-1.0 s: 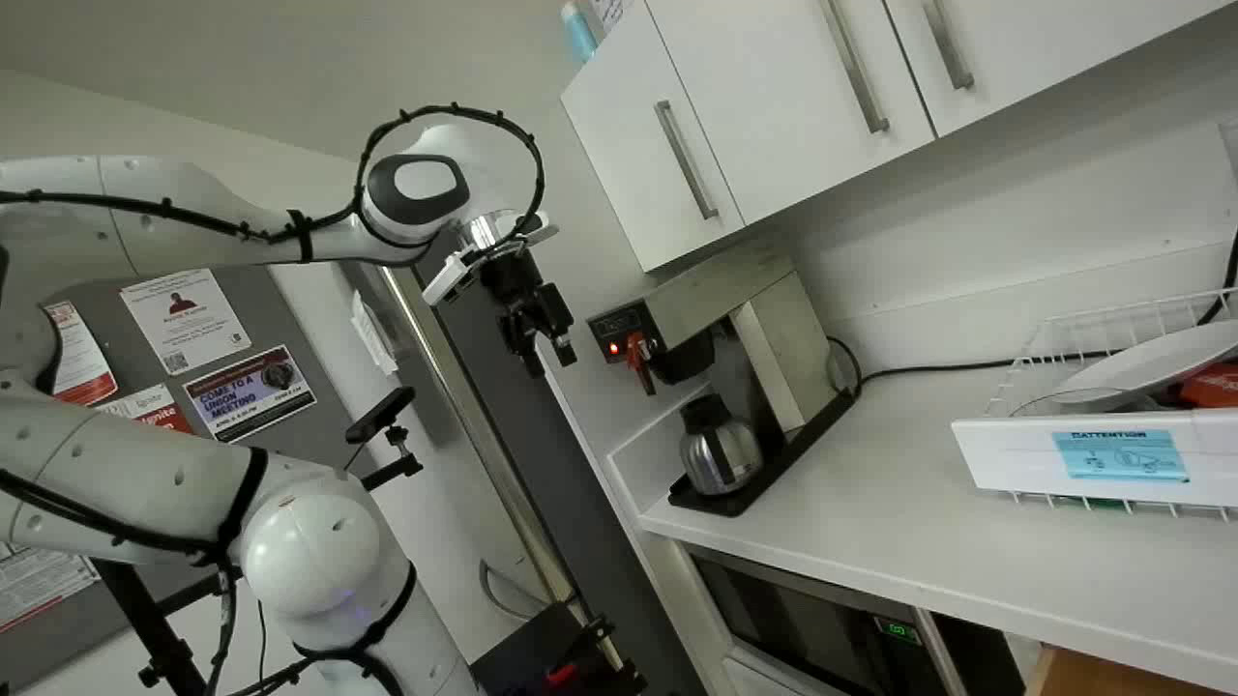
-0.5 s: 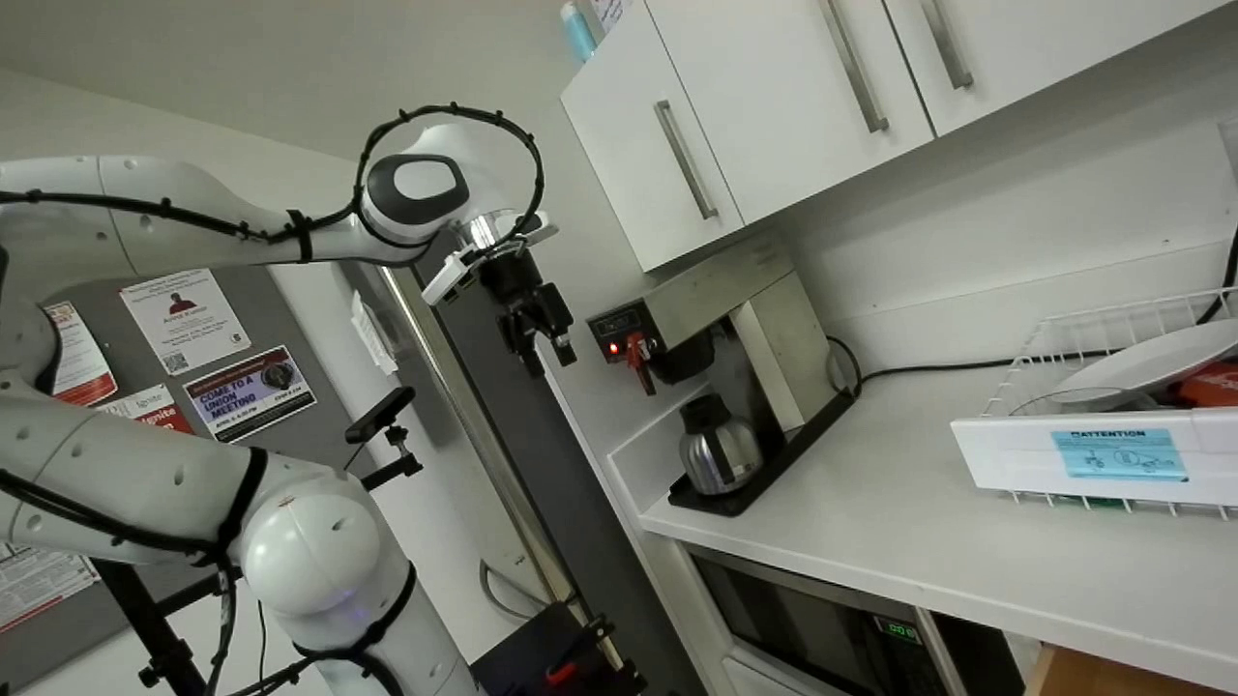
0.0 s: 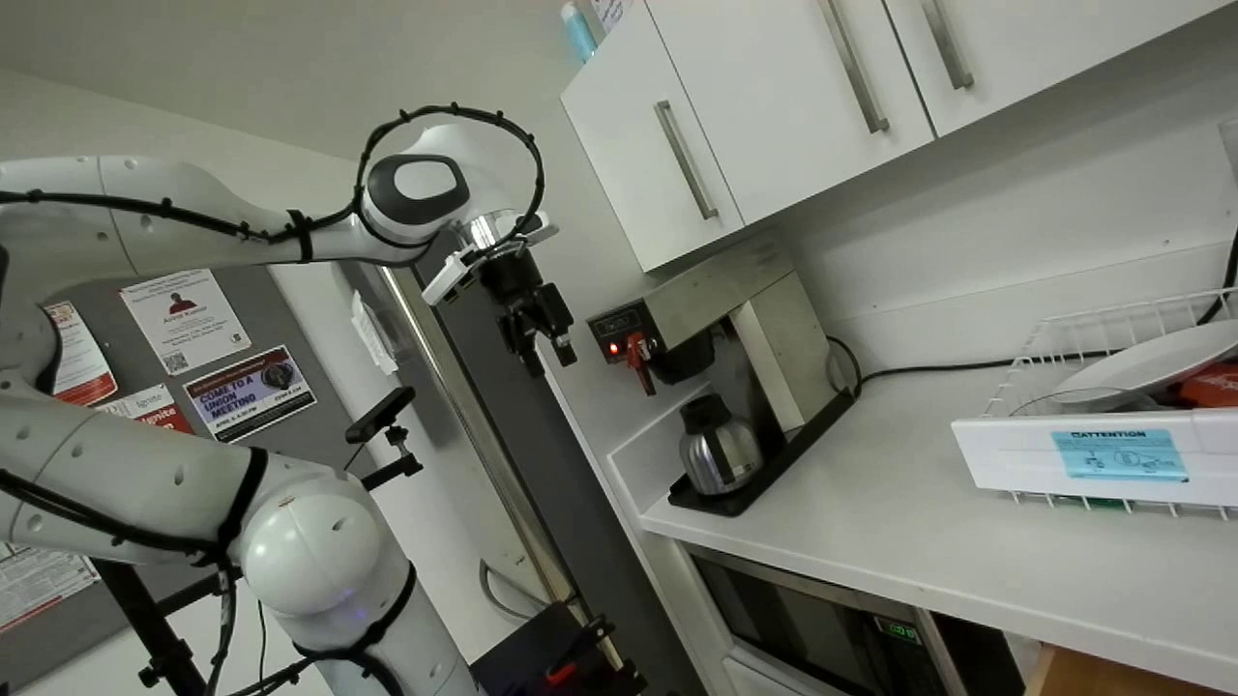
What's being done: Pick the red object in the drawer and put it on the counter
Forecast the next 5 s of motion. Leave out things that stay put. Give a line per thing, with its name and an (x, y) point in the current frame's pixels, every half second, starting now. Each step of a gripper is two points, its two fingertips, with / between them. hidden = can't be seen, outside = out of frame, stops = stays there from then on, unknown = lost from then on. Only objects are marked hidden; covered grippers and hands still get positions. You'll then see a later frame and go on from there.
gripper: (571, 363)/(541, 375) (571, 363)/(541, 375) (571, 363)/(541, 375) (600, 358)/(572, 372) (691, 429)/(652, 427) (700, 438)/(658, 435) (868, 473)/(784, 468) (1058, 624)/(912, 576) (1135, 676)/(971, 618) outside/(1042, 673) outside

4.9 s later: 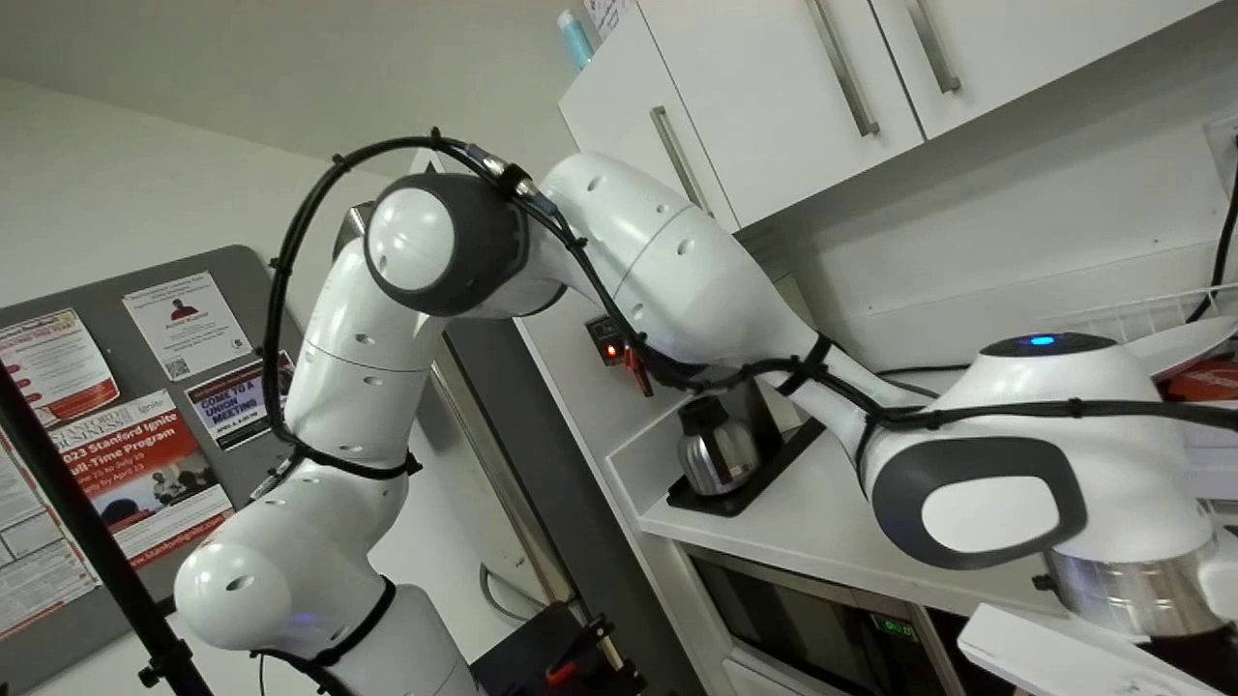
red plastic dome-shaped object: hidden hidden hidden hidden hidden hidden hidden (1190, 692) (1123, 661) (1043, 593) (980, 559)
gripper: outside outside outside outside outside outside outside outside (1143, 651)/(1089, 634) (1095, 616)/(1047, 602) (895, 481)/(865, 478)

